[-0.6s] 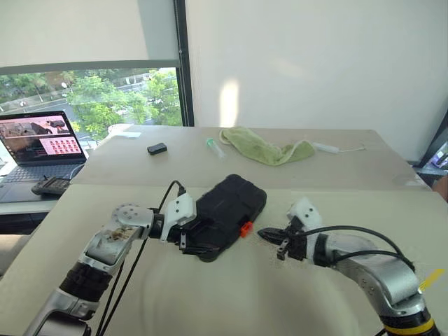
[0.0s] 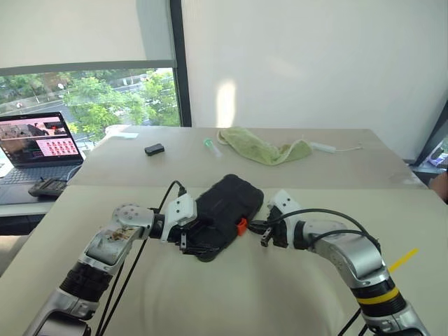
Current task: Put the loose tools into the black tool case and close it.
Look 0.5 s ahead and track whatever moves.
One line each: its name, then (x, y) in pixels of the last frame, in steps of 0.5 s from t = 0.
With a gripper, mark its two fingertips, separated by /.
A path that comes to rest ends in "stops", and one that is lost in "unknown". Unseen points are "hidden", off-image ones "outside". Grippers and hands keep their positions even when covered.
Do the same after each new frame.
left gripper: (219, 249)/(212, 221) (213, 238)/(202, 213)
right gripper: (246, 226)/(248, 223) (258, 228)/(262, 223)

